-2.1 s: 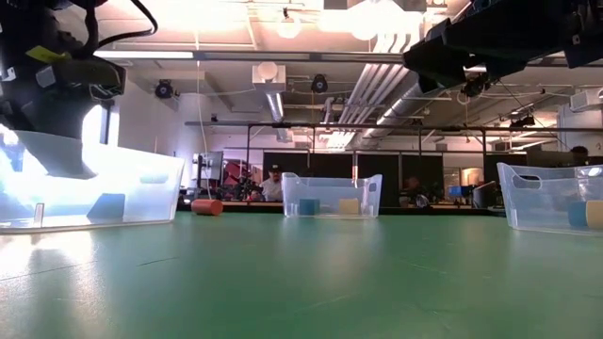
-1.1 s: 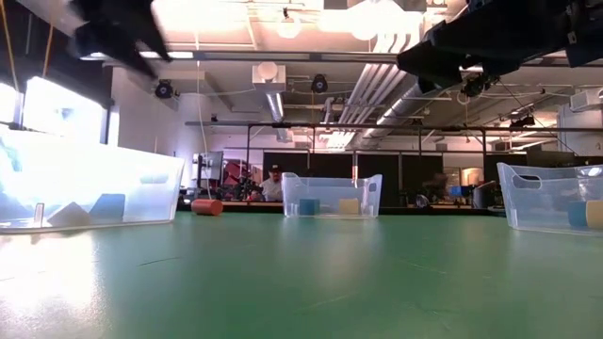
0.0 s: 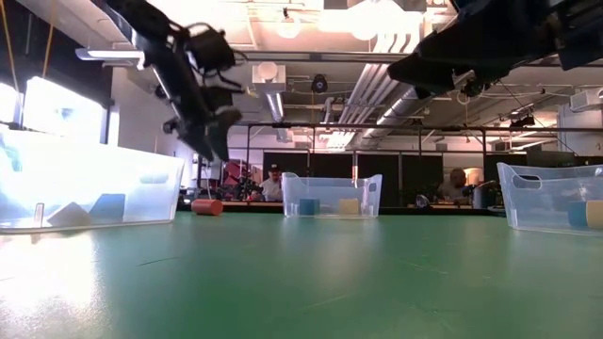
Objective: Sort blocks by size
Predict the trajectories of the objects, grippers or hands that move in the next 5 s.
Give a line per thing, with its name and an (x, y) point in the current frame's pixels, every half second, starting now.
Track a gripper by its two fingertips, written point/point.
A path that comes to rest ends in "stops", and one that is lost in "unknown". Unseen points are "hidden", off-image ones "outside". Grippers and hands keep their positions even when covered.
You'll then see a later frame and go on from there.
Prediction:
red cylinder block: (206, 207) (206, 207) (206, 207) (200, 207) (237, 168) (322, 81) (361, 24) (367, 19) (383, 61) (457, 94) (545, 122)
clear plastic bin: (558, 199) (558, 199) (558, 199) (558, 199) (558, 199) (558, 199) (558, 199) (558, 199) (558, 199) (565, 199) (575, 199)
robot's left gripper: (213, 161)/(226, 162) (227, 174)/(226, 178) (214, 206)/(206, 213) (208, 212)/(205, 215) (243, 170)/(244, 171) (342, 61)/(343, 56) (380, 2)/outside (380, 5)/outside (370, 51)/(378, 32) (359, 80)/(370, 62) (359, 81)/(369, 63)
robot's right gripper: (418, 53)/(392, 72) (410, 54)/(386, 75) (408, 54)/(386, 76) (408, 54)/(386, 76) (392, 66)/(378, 82) (389, 66)/(376, 76) (357, 60)/(355, 74) (363, 24)/(359, 42) (370, 58)/(369, 66) (524, 169)/(524, 173) (576, 152)/(575, 159)

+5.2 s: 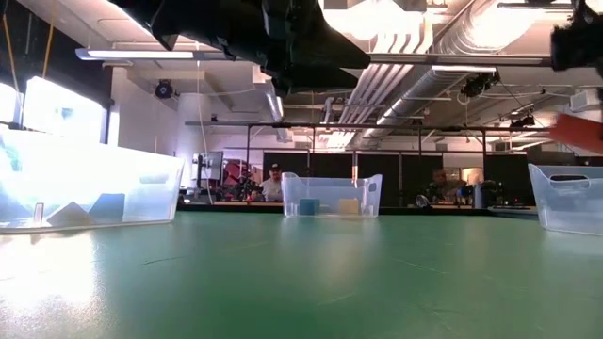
robot's left gripper: (358, 82)/(369, 64) (358, 83)/(368, 65) (353, 94)/(363, 77) (354, 90)/(363, 73) (347, 104)/(354, 91) (348, 108)/(353, 98) (356, 130)/(364, 124) (371, 103)/(382, 90) (366, 112)/(379, 98) (366, 112)/(379, 100) (364, 116)/(377, 104)
robot's right gripper: (601, 138)/(601, 145) outside outside/(592, 76) outside outside outside outside outside outside outside outside

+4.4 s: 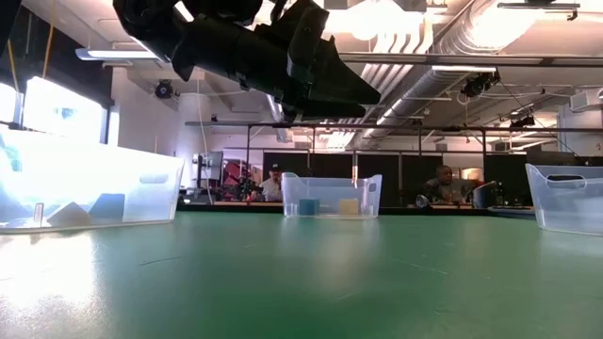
yellow block: hidden hidden hidden hidden hidden hidden (469, 60) (382, 62) stops
clear plastic bin: (577, 200) (576, 200) (575, 200) (574, 200) (569, 201) (562, 201) stops
robot's left gripper: (366, 113)/(378, 100) (364, 116)/(377, 104) (364, 117)/(376, 105) (363, 119)/(375, 108) (363, 119)/(376, 107) (379, 77)/(387, 72) outside/(391, 10) (385, 21)/(379, 55) (388, 41)/(386, 63) (386, 50)/(385, 63) (388, 58)/(386, 71)
robot's right gripper: outside outside outside outside outside outside/(597, 112) (441, 61)/(424, 78) (392, 44)/(373, 69) (389, 49)/(366, 74) stops

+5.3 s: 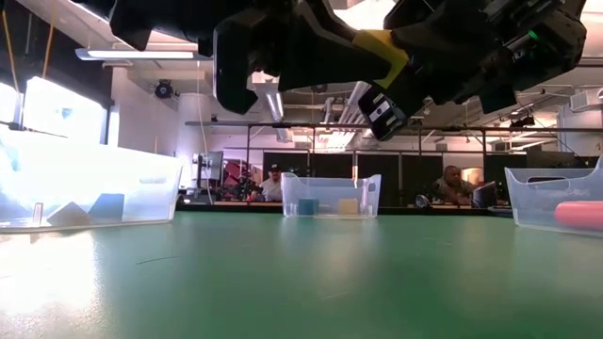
yellow block: (380, 58) (379, 58) (379, 57) (274, 87) (144, 124) (82, 166) (65, 202) (52, 209) stops
robot's left gripper: (390, 55)/(388, 63) (387, 62)/(386, 68) (385, 55)/(384, 59) (289, 66)/(289, 67) (116, 105)/(117, 109) (60, 178)/(61, 181) (54, 179)/(58, 188) (149, 80)/(157, 80) outside outside outside
robot's right gripper: (388, 46)/(366, 72) (386, 60)/(359, 97) (404, 149)/(382, 182) (401, 200)/(390, 210) (366, 154)/(368, 161) (365, 152)/(366, 159) (365, 152)/(367, 160) (365, 152)/(367, 160) (366, 153)/(366, 160) (364, 152)/(365, 157) (362, 152)/(363, 157)

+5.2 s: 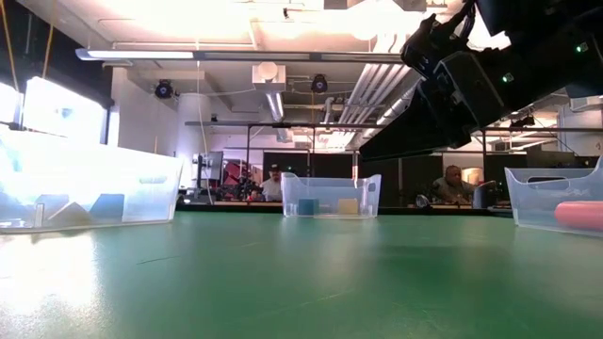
yellow block: (70, 217) (70, 217) (70, 217) (70, 217) (70, 217) (70, 217) (70, 217) (70, 217) (70, 217) (88, 216) (88, 216)
small yellow cube: hidden hidden hidden hidden hidden hidden hidden hidden hidden (106, 170) (252, 110)
robot's left gripper: outside outside outside outside outside outside outside outside outside (121, 185)/(133, 167) (291, 143)/(299, 124)
robot's right gripper: (362, 152)/(363, 157) (362, 151)/(363, 157) (362, 151)/(363, 157) (362, 151)/(363, 157) (362, 152)/(363, 157) (361, 151)/(362, 156) (361, 151)/(362, 156) (361, 151)/(362, 156) (361, 150)/(362, 155) (366, 139)/(358, 144) (366, 111)/(354, 116)

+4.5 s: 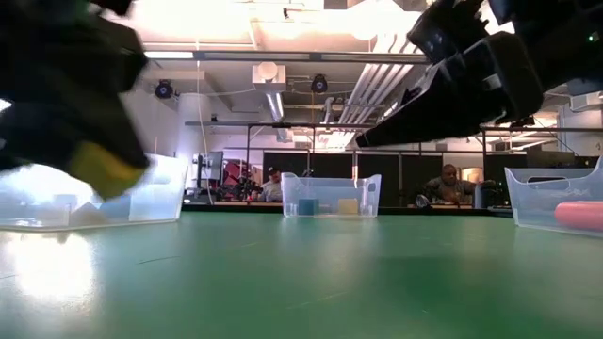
small yellow cube: (106, 170) (252, 110) (320, 47) (327, 27) (336, 20) (348, 52) (337, 100) (329, 170) (346, 202) (342, 206) (341, 206)
robot's left gripper: (121, 185)/(133, 167) (291, 143)/(299, 124) (334, 52)/(337, 28) (344, 27)/(346, 1) (347, 26)/outside (342, 65)/(348, 17) (338, 81)/(346, 38) (334, 92)/(345, 53) stops
robot's right gripper: (366, 139)/(358, 144) (366, 111)/(354, 116) (344, 48)/(335, 36) (322, 25)/(317, 11) (323, 24)/(319, 18) (353, 64)/(349, 58) (327, 109)/(330, 109) (323, 174)/(329, 176) (339, 201)/(346, 202) (340, 210)/(346, 211) (332, 204)/(342, 206)

